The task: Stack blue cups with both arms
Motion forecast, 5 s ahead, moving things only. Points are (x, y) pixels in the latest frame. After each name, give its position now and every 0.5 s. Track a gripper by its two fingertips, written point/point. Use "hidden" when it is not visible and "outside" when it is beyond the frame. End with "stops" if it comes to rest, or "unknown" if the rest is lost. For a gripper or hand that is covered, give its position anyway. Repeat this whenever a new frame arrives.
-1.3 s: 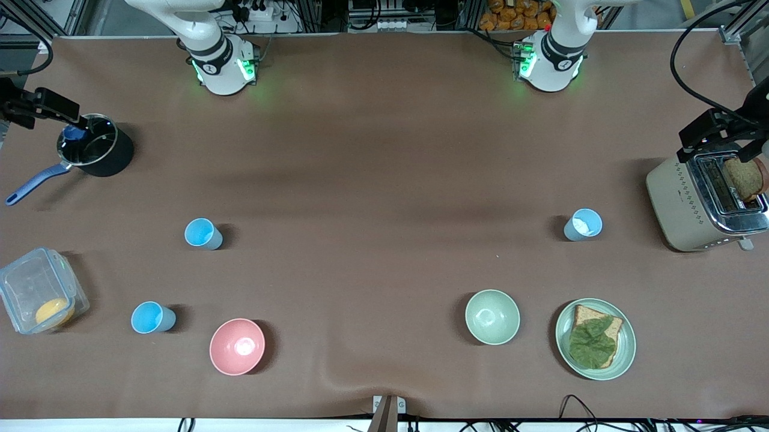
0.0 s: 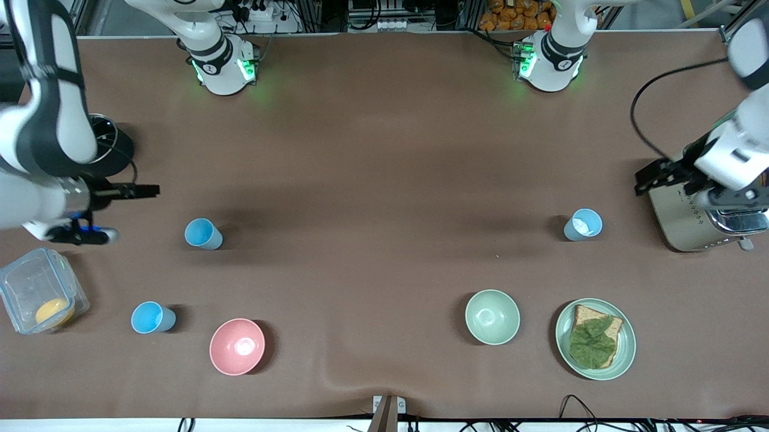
blue cup: (203, 234) (203, 234) (203, 234) (205, 234) (205, 233) (205, 232) (204, 231) (207, 229) (209, 228) (230, 219) (251, 210)
pale blue cup: (583, 224) (583, 224) (583, 224) (583, 224) (583, 224) (583, 224) (581, 225) (565, 233) (511, 233) (465, 223) (419, 214)
robot's left gripper: (639, 192)/(684, 192) (601, 228)/(637, 227) (580, 235)/(613, 234) (579, 233)/(611, 232) (587, 230)/(620, 230) (586, 226)/(610, 225) (594, 226)/(595, 226) (578, 235)/(579, 235) (523, 232)/(524, 232) (437, 212)/(438, 212) (392, 201)/(393, 201)
robot's right gripper: (122, 188)/(157, 189) (161, 219)/(194, 218) (171, 227)/(204, 226) (169, 231)/(201, 231) (181, 231)/(196, 231) (189, 230)/(190, 230) (189, 229)/(190, 229) (191, 227)/(192, 227) (193, 227)/(194, 227) (198, 225)/(199, 225) (212, 221)/(213, 221)

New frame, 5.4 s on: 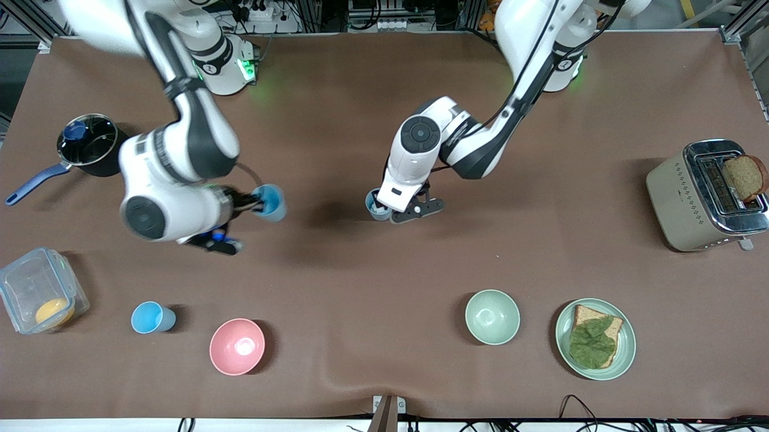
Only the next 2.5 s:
blue cup: (269, 203) (334, 187) (377, 182) (379, 194) stops
robot's left gripper: (385, 205)/(405, 199) (454, 199)/(492, 186) (610, 187)/(656, 177) (658, 171)/(707, 162) (668, 163)/(718, 154) (668, 163)/(718, 154)
robot's right gripper: (254, 198)/(255, 198) (334, 168)/(335, 169) (366, 171)/(367, 171) (369, 182)/(371, 183) (275, 200)/(304, 208) (152, 196)/(191, 199)

